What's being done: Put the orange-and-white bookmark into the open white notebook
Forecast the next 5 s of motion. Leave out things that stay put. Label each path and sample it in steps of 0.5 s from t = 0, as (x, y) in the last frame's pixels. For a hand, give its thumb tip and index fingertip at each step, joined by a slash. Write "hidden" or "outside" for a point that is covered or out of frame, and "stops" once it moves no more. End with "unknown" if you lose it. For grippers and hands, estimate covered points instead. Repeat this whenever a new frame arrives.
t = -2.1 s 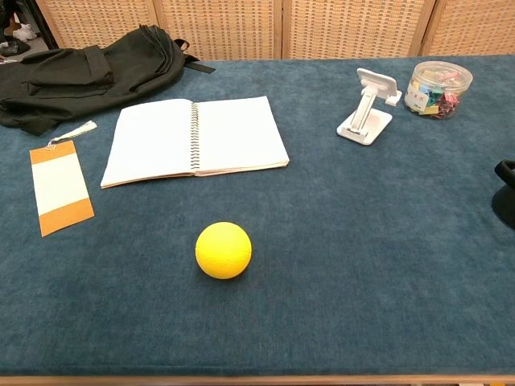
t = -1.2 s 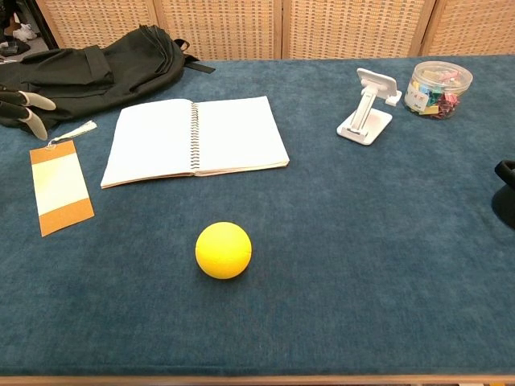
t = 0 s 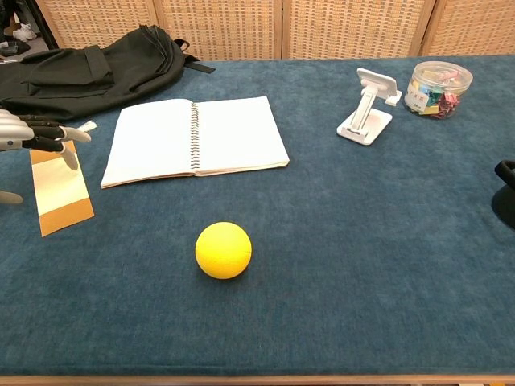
orange-and-white bookmark: (60, 186) (60, 186) (61, 186) (59, 179) (56, 166) (97, 65) (177, 78) (200, 115) (216, 123) (223, 130) (224, 132)
five-fingered robot hand: (22, 200)/(76, 168) (35, 201)/(86, 170) (37, 203)/(88, 173) (36, 195)/(86, 166) (35, 182)/(83, 154) (78, 81)/(125, 51) (159, 88)/(200, 72) (181, 120)/(222, 104) (196, 126)/(236, 111) (204, 131)/(243, 118) (203, 133)/(246, 118)

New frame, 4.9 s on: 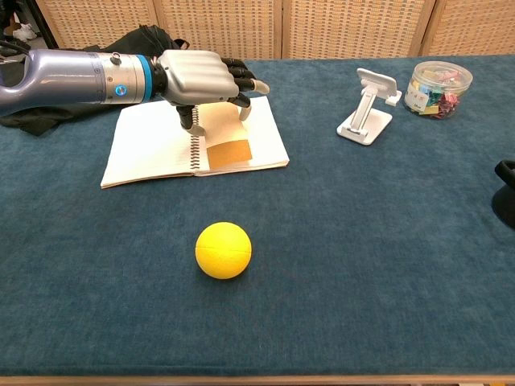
five-fingered robot hand: (204, 133)/(242, 120) (198, 134)/(259, 109) (200, 127)/(262, 92) (185, 158)/(242, 115) (191, 163)/(242, 117) (191, 171)/(236, 125) (190, 180)/(233, 136) (191, 186)/(232, 143) (190, 182)/(231, 140) (200, 178)/(242, 135) (201, 184)/(242, 142)

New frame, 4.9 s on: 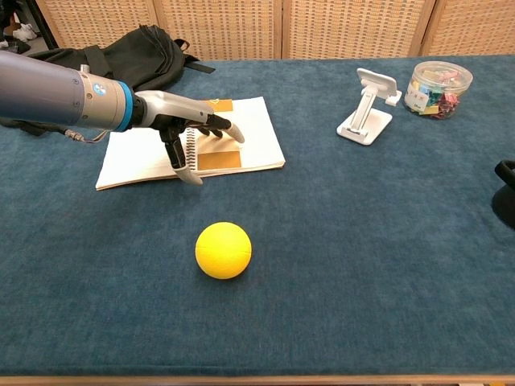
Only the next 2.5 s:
five-fingered robot hand: (202, 183)/(243, 142) (199, 184)/(240, 143) (192, 183)/(233, 142) (192, 173)/(235, 129) (172, 128)/(214, 69) (16, 121)/(33, 24)

